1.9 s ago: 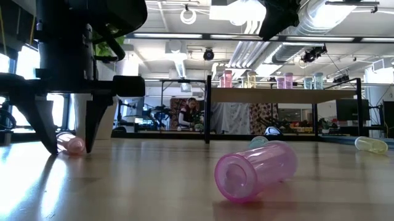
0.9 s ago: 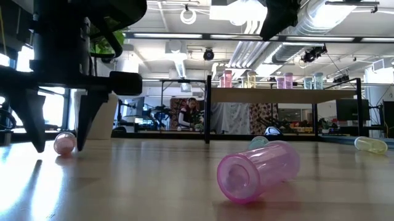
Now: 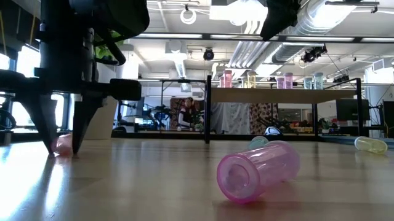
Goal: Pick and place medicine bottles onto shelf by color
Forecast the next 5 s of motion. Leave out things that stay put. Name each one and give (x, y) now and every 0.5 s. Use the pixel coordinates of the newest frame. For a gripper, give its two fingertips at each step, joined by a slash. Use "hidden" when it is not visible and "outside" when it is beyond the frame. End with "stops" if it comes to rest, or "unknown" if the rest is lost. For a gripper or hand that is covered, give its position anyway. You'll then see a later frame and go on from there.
salmon pink medicine bottle: (64, 145) (107, 118) (157, 85) (196, 17) (205, 7) (212, 1) (212, 2) (212, 4) stops
robot's left gripper: (56, 150)/(74, 150) (77, 141)/(90, 141) (150, 94)/(157, 90) (195, 28)/(199, 21) (211, 5)/outside (216, 4)/outside (215, 8)/(218, 2) (214, 12)/(217, 6) stops
robot's right gripper: (263, 37)/(265, 41) (261, 35)/(263, 39) (250, 20)/(255, 29) outside/(237, 6) outside outside outside/(210, 4) outside/(214, 1) outside/(216, 4) stops

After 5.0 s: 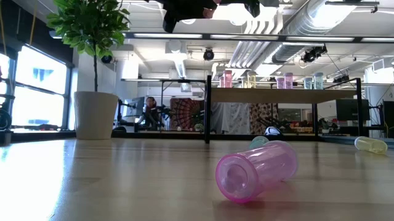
salmon pink medicine bottle: (212, 7) (212, 6) (212, 7) (212, 7) (217, 10) (226, 14) (236, 18) (246, 23) (237, 49) (231, 69) (231, 70)
robot's left gripper: (213, 15)/(216, 9) (213, 14)/(216, 8) (213, 15)/(216, 9) (213, 15)/(216, 9) (210, 21)/(217, 7) (208, 25)/(216, 10) stops
robot's right gripper: outside/(216, 3) outside/(216, 6) outside/(216, 4) outside/(215, 3) outside/(217, 5) (239, 0)/(242, 6) (266, 16)/(270, 20) (246, 14)/(249, 19) (233, 38)/(236, 42) (229, 61)/(231, 62) (229, 62)/(232, 63)

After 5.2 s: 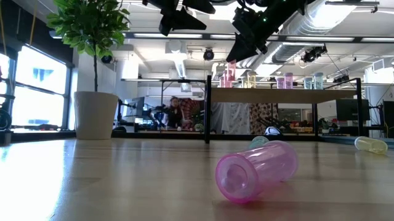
robot's left gripper: (206, 27)/(215, 14) (205, 29)/(214, 16) (205, 30)/(213, 18) (205, 30)/(213, 18) (205, 30)/(213, 18) (205, 30)/(213, 18) (205, 30)/(213, 18) (205, 30)/(213, 18) (203, 35)/(210, 24) (198, 36)/(205, 24) (195, 22)/outside
robot's right gripper: (228, 61)/(231, 63) (225, 66)/(228, 67) (225, 64)/(228, 65) (227, 64)/(230, 65) (225, 67)/(229, 68) (224, 69)/(228, 70) (224, 69)/(229, 71) (224, 68)/(230, 70) (229, 57)/(236, 60) (245, 56)/(253, 60) (273, 51)/(282, 54)

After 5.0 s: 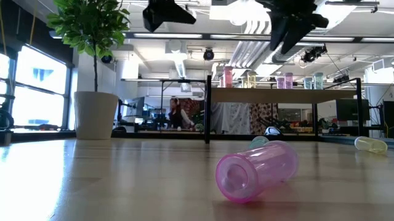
purple medicine bottle: (257, 171) (257, 171) (257, 171) (257, 171) (258, 171) (235, 163) (236, 162) (235, 161) hidden hidden hidden
robot's left gripper: (195, 22)/outside (187, 14)/outside (200, 55)/(215, 11) (230, 109)/(261, 76) (228, 137)/(261, 116) (217, 175)/(247, 174) (205, 183)/(210, 196) (210, 178)/(213, 183) (269, 86)/(277, 77) outside outside
robot's right gripper: (273, 51)/(282, 54) (276, 50)/(286, 53) (275, 50)/(285, 52) (274, 49)/(284, 52) (273, 51)/(283, 54) (273, 51)/(283, 54) (273, 51)/(283, 53) (272, 48)/(282, 52) (273, 19)/(282, 28) (272, 13)/(281, 23) (263, 3)/(271, 14)

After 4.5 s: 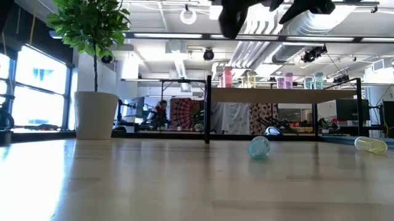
purple medicine bottle: hidden hidden hidden hidden hidden hidden hidden hidden hidden (307, 16) (307, 38)
robot's left gripper: outside outside outside outside outside outside outside outside outside (256, 3)/outside (256, 3)/outside
robot's right gripper: (272, 13)/(281, 23) (263, 3)/(271, 14) outside outside outside outside outside outside outside outside/(293, 2) (306, 39)/(312, 41)

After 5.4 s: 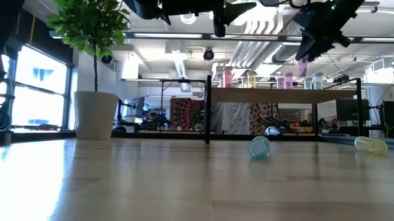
purple medicine bottle: (303, 65) (298, 76) stops
robot's left gripper: (256, 3)/outside (256, 3)/outside (256, 2)/outside (256, 2)/outside (256, 2)/outside (255, 14)/outside (254, 43)/(264, 22) (238, 58)/(249, 42) (225, 37)/(234, 25) (212, 25)/(220, 13) (206, 32)/(212, 22)
robot's right gripper: (298, 60)/(303, 61) (293, 71)/(297, 71) (291, 74)/(295, 75) (290, 75)/(295, 76) (290, 75)/(297, 76) (291, 62)/(298, 64) (290, 51)/(297, 54) (289, 43)/(298, 50) (321, 37)/(333, 44) (345, 47)/(361, 50) (364, 92)/(383, 95)

